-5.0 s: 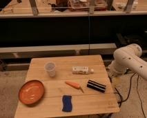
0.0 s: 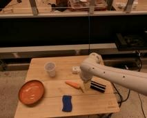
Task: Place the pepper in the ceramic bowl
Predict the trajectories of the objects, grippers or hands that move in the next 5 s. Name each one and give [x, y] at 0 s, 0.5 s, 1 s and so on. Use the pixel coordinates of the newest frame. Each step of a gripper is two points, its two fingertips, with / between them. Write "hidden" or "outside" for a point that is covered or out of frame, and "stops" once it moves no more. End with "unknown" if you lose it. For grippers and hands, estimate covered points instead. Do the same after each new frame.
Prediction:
robot's right gripper: [85, 89]/[78, 74] [84, 89]/[76, 74] [83, 88]/[76, 74] [82, 88]/[75, 75] [82, 89]/[75, 75] [82, 89]/[75, 76] [82, 88]/[75, 76] [83, 88]/[75, 76] [83, 88]/[75, 76] stops

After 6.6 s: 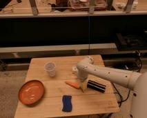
orange pepper: [74, 85] [73, 85] [73, 84] [72, 84] [71, 84] [70, 84] [68, 84] [66, 84] [64, 85] [61, 86] [59, 85]
robot's right gripper: [83, 87]/[74, 76] [77, 90]/[74, 77] [78, 89]/[75, 78] [77, 85]/[76, 82] [76, 84]/[76, 81] [75, 83]/[74, 81] [73, 83]/[72, 80] [71, 83]/[70, 80] [70, 85]/[68, 80] [67, 84]/[66, 81] [65, 83]/[64, 81]

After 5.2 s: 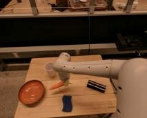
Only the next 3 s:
orange pepper: [58, 85] [53, 86] [48, 88] [43, 90] [40, 91] [39, 91] [38, 90]
robot's right gripper: [64, 83]/[63, 81] [59, 83]/[58, 82] [55, 84]/[54, 83] [51, 85]/[50, 84] [46, 87]/[45, 85] [45, 87]/[44, 85] [44, 86]/[43, 85]

